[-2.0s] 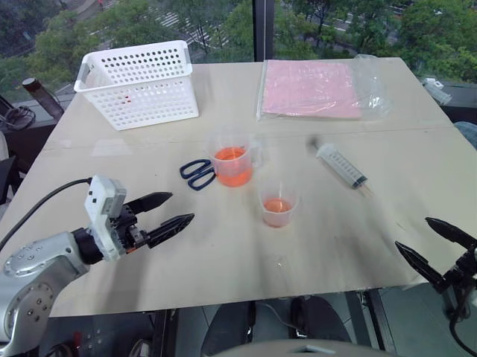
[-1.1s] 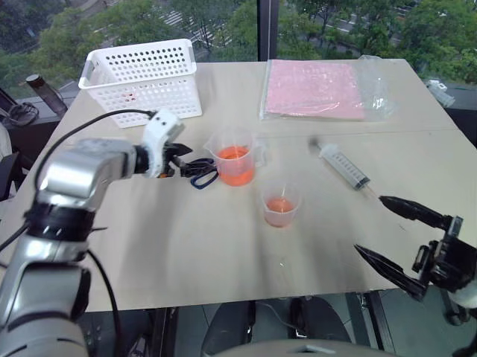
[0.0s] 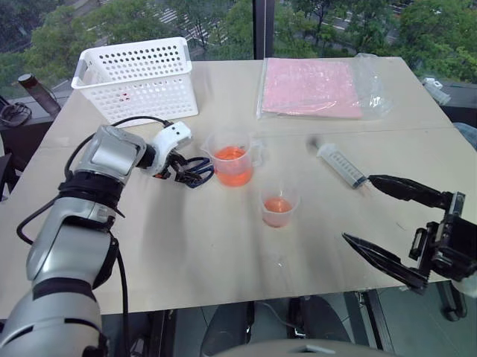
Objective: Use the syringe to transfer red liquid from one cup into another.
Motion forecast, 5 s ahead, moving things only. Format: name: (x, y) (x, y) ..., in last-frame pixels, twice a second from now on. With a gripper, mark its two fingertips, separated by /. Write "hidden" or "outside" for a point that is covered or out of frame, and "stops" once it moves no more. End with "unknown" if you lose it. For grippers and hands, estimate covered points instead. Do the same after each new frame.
blue-handled scissors: (211, 164) (182, 176) (152, 186) (142, 189) (137, 191) (137, 191) (137, 191) (137, 191) (134, 193) (127, 196) (127, 196)
large clear plastic syringe: (341, 165) (341, 165) (341, 165) (340, 165) (335, 164) (335, 164) (341, 161) (293, 84) (243, 68) (220, 87) (210, 102)
left gripper: (189, 162)/(202, 178) (164, 182)/(176, 194) (130, 193)/(154, 203) (156, 192)/(177, 221) (209, 200)/(219, 245) (206, 213)/(219, 256) (203, 217)/(221, 258) (177, 189)/(200, 212) (151, 163)/(177, 175) (135, 149)/(162, 159) (127, 157)/(155, 166)
right gripper: (342, 234)/(367, 177) (340, 224)/(368, 170) (331, 229)/(351, 179) (331, 193)/(355, 165) (326, 167)/(352, 155) (315, 166)/(338, 150) (328, 161)/(341, 150) (276, 81)/(298, 71) (225, 60)/(256, 53) (201, 82)/(231, 73) (191, 100)/(217, 87)

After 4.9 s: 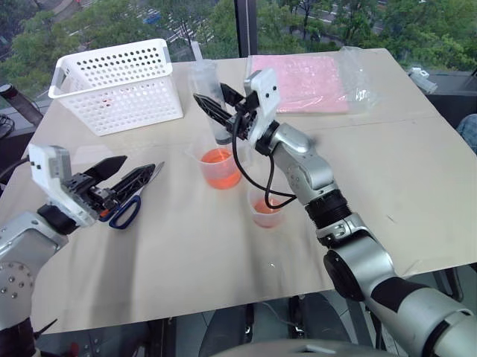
large clear plastic syringe: (212, 99) (200, 117) (201, 127) (200, 126) (197, 129) (196, 129) (195, 129) (197, 125) (199, 123) (199, 123) (198, 126)
left gripper: (127, 156)/(156, 165) (127, 159)/(154, 167) (136, 123)/(162, 131) (167, 90)/(191, 91) (168, 97)/(192, 97) (168, 97)/(186, 98) (167, 95)/(180, 96) (171, 90)/(185, 91) (173, 86)/(187, 87) (173, 85)/(187, 86) (170, 88)/(185, 90)
right gripper: (193, 94)/(221, 83) (183, 120)/(205, 103) (186, 129)/(207, 112) (186, 128)/(206, 112) (180, 131)/(200, 113) (180, 132)/(199, 113) (178, 132)/(198, 113) (182, 129)/(202, 111) (184, 126)/(205, 109) (184, 126)/(204, 110) (182, 129)/(203, 113)

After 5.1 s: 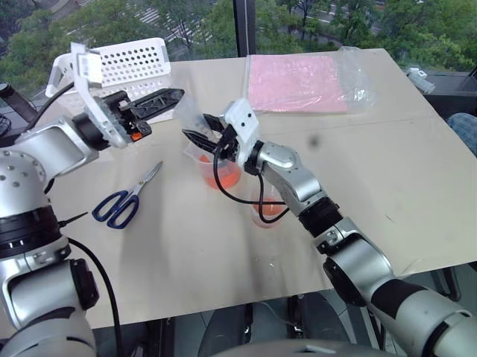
large clear plastic syringe: (198, 127) (197, 133) (195, 137) (194, 132) (192, 126) (191, 122) (189, 123) (188, 124) (188, 126) (189, 130) (189, 133)
left gripper: (170, 89)/(185, 91) (169, 97)/(183, 99) (167, 103)/(182, 106) (163, 91)/(178, 94) (160, 79)/(174, 82) (156, 69)/(171, 71) (154, 71)/(169, 74) (152, 73)/(166, 76) (150, 78)/(165, 80) (150, 87)/(165, 89) (151, 95)/(166, 97)
right gripper: (182, 130)/(203, 114) (181, 137)/(201, 120) (180, 141)/(199, 123) (181, 138)/(200, 121) (182, 136)/(202, 120) (183, 135)/(203, 119) (181, 137)/(201, 120) (179, 139)/(200, 122) (179, 140)/(199, 123) stops

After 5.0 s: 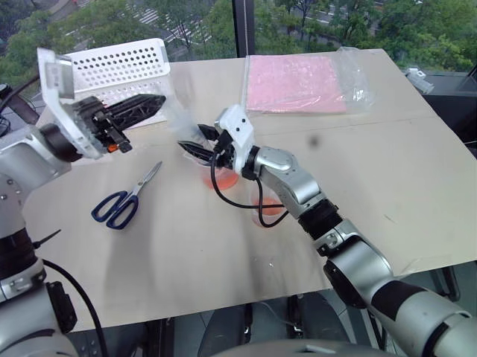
large clear plastic syringe: (189, 133) (200, 88) (204, 49) (258, 89) (259, 125) (261, 131) (262, 136) (256, 152) (260, 155) (270, 141) (281, 123)
left gripper: (151, 95)/(166, 97) (87, 65)/(107, 66) (111, 77)/(125, 78) (192, 82)/(206, 86) (231, 83)/(233, 93) (241, 78)/(245, 92) (251, 75)/(253, 90) (248, 100)/(254, 106) (256, 105)/(262, 112) (244, 93)/(252, 102) (229, 77)/(238, 90)
right gripper: (177, 142)/(198, 124) (186, 96)/(212, 85) (181, 43)/(217, 36) (239, 106)/(271, 91) (241, 143)/(271, 126) (244, 147)/(272, 129) (247, 150)/(272, 132) (241, 163)/(265, 144) (241, 158)/(268, 139) (252, 142)/(279, 125) (263, 122)/(291, 109)

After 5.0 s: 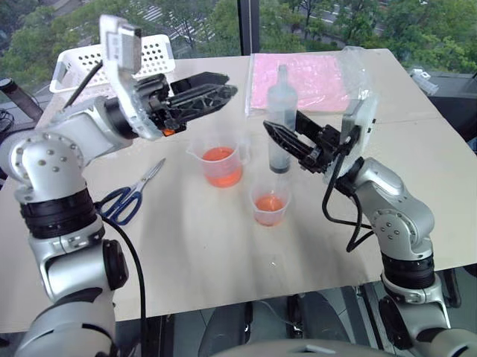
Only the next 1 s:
large clear plastic syringe: (281, 123) (312, 110) (374, 190)
left gripper: (229, 77)/(238, 90) (238, 134)/(246, 161) (247, 184)/(251, 226)
right gripper: (263, 122)/(291, 109) (292, 106)/(322, 95) (358, 182)/(375, 175)

